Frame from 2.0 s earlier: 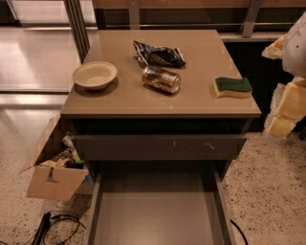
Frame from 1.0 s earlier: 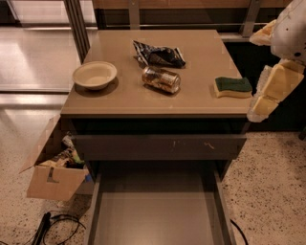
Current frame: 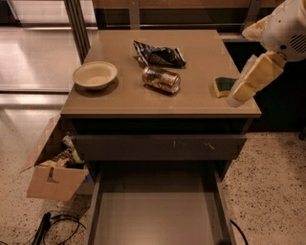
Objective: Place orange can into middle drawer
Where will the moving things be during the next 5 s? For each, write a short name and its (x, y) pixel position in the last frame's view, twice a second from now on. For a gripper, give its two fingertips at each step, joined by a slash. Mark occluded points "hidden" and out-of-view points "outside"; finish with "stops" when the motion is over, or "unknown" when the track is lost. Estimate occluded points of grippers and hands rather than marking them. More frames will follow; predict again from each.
orange can: (161, 79) (161, 79) (161, 79) (161, 79) (161, 79) (161, 79) (161, 79) (159, 80) (154, 82) stops
robot gripper: (232, 103)/(243, 33) (209, 100)/(228, 37) (176, 94)/(202, 42) (162, 92)/(190, 46) (156, 91)/(177, 51) (155, 95)/(178, 55) (151, 99)/(175, 60) (148, 98)/(169, 66) (151, 92)/(163, 75) stops

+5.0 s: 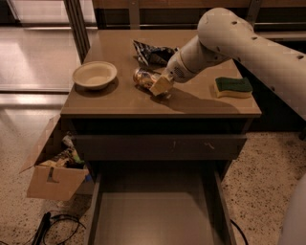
orange can: (152, 81) (152, 73) (162, 66) (174, 66) (181, 78) (188, 89) (184, 116) (182, 157) (180, 170) (170, 181) (164, 189)
robot gripper: (151, 91)/(161, 75) (153, 84)/(163, 67) (165, 79)/(175, 58) (179, 82)/(189, 58) (186, 94)/(197, 69) (194, 107)/(204, 81) (188, 134)/(198, 106) (186, 175)/(195, 147) (184, 188)/(193, 160) (173, 198)/(182, 172) (166, 206)/(175, 182)

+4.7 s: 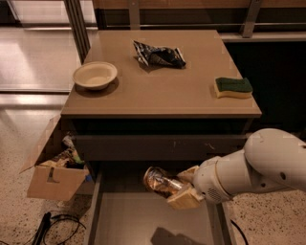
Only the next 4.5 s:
orange can: (166, 185) (163, 192) (160, 199) (159, 199) (157, 198) (158, 198) (160, 198) (160, 199) stops
robot gripper: (169, 201)/(178, 176) (165, 208)/(174, 184) (161, 214)/(171, 193) (159, 214)/(169, 193) (156, 212)/(166, 193) (157, 211)/(166, 194) (158, 210)/(167, 194) (159, 210)/(168, 194) (158, 214)/(171, 191) (158, 220)/(176, 187)

